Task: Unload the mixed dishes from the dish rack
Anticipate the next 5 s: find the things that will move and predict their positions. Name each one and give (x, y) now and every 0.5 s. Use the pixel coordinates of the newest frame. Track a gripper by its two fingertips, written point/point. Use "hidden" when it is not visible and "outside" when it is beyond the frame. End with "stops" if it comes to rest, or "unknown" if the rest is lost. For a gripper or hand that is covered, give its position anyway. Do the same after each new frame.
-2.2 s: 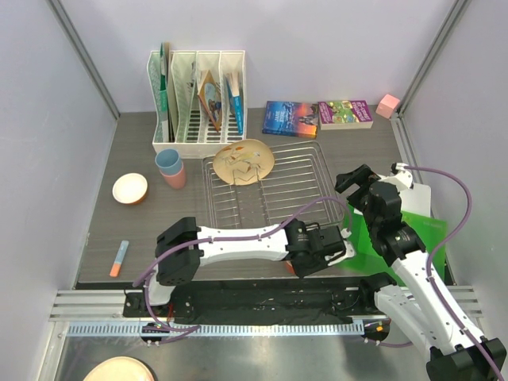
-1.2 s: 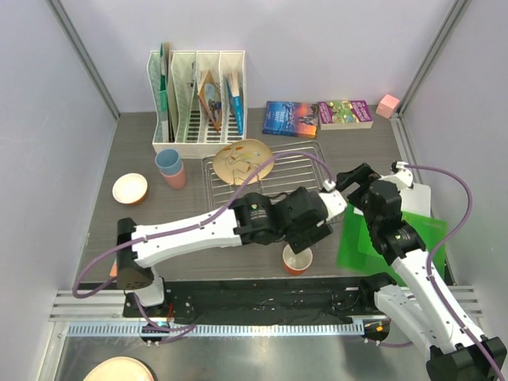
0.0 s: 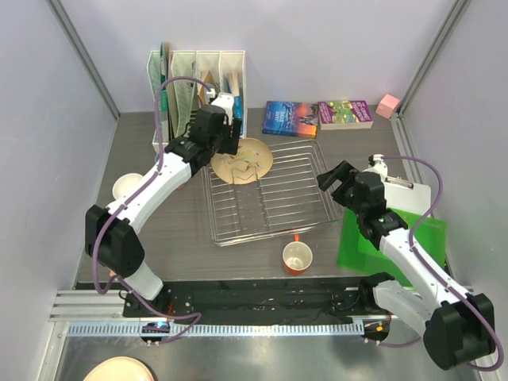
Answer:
beige plate with bird pattern: (242, 161) (242, 161) (242, 161) (243, 161) (243, 161) (243, 161) (242, 161) (242, 160) (238, 154) stops
wire dish rack: (271, 192) (271, 192) (271, 192) (272, 192) (273, 192) (273, 191) (272, 191) (270, 190) (263, 185) stops
robot's left gripper: (214, 137)/(234, 141) (210, 156)/(229, 159) (213, 154)/(221, 155) (219, 156)/(226, 158) (219, 155)/(224, 156) (216, 156)/(220, 157) (216, 157)/(220, 158) (217, 155)/(220, 156) (214, 153)/(217, 154) (215, 150)/(218, 151) (218, 146)/(221, 148)
robot's right gripper: (320, 176)/(339, 189) (313, 164)/(331, 176) (310, 169)/(328, 181) (309, 170)/(327, 181) (310, 171)/(327, 183) (326, 169)/(347, 185) (329, 180)/(350, 194) (328, 189)/(334, 192) (321, 191)/(323, 191) stops

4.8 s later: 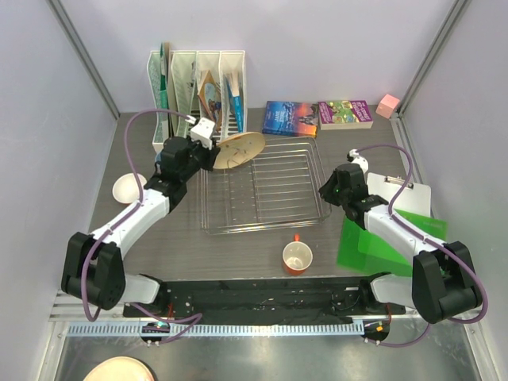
beige plate with bird pattern: (237, 151) (239, 153) (241, 156) (242, 160) (242, 164) (241, 161) (240, 156) (230, 153) (225, 166) stops
robot's left gripper: (217, 146)/(220, 148) (223, 151)/(226, 153) (225, 152)/(228, 154) (225, 150)/(227, 152) (227, 151)/(229, 152) (227, 147)/(229, 148) (228, 141)/(230, 142) (230, 127)/(231, 128) (227, 112)/(227, 112) (212, 118)/(241, 135) (194, 152)/(223, 167)
robot's right gripper: (322, 190)/(326, 192) (322, 190)/(326, 192) (322, 189)/(326, 191) (321, 187)/(334, 195) (322, 188)/(336, 196) (322, 188)/(335, 195) (322, 188)/(334, 195) stops

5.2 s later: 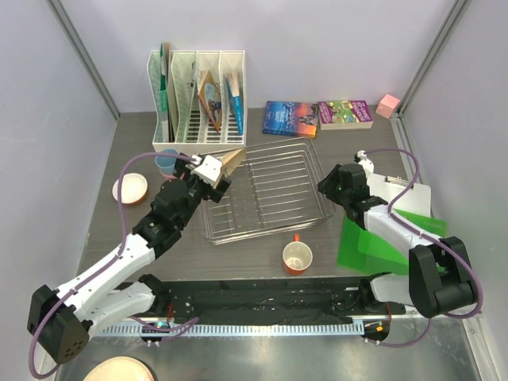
beige plate with bird pattern: (224, 169) (223, 169) (223, 167) (222, 160) (229, 127) (238, 154) (255, 169) (270, 173) (281, 169) (291, 164) (291, 164)
robot's left gripper: (195, 158)/(223, 174) (205, 164)/(226, 178) (213, 167)/(214, 168) (210, 164)/(213, 166) (213, 127)/(217, 129) (218, 148)/(222, 149) (228, 164)/(231, 165) (250, 170)/(252, 171) (262, 167)/(264, 166) (272, 162)/(274, 162) (272, 163)/(274, 162)
robot's right gripper: (320, 185)/(330, 191) (319, 184)/(329, 190) (318, 184)/(328, 191) (317, 184)/(328, 191) (317, 185)/(329, 192) (321, 177)/(338, 188) (328, 161)/(344, 171) (308, 171)/(317, 176) (314, 168)/(324, 170) (305, 172)/(314, 174) (302, 169)/(303, 170)

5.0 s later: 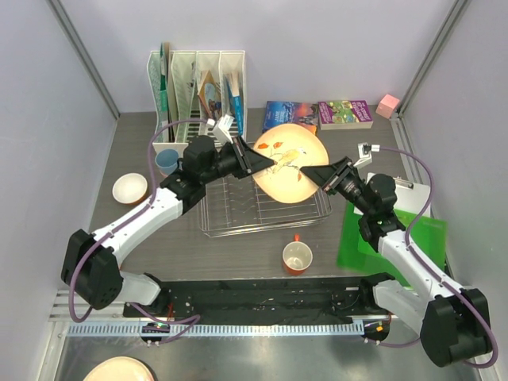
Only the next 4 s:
beige plate with bird pattern: (291, 164) (311, 161) (349, 141) (376, 147) (362, 159) (358, 157) (357, 160) stops
robot's left gripper: (272, 163)/(274, 162) (216, 138)/(241, 133) (170, 172)/(194, 162) (169, 189)/(192, 180) (175, 194)/(198, 185) (180, 196)/(203, 187) (183, 199)/(206, 190) (183, 200)/(206, 191) (184, 194)/(211, 186)
robot's right gripper: (302, 169)/(303, 170) (323, 168)/(326, 170) (357, 149)/(359, 154) (381, 155)/(382, 159) (369, 167)/(370, 172) (363, 156)/(367, 169) (366, 166)/(375, 181) (367, 165)/(377, 181) (289, 160)/(312, 165)

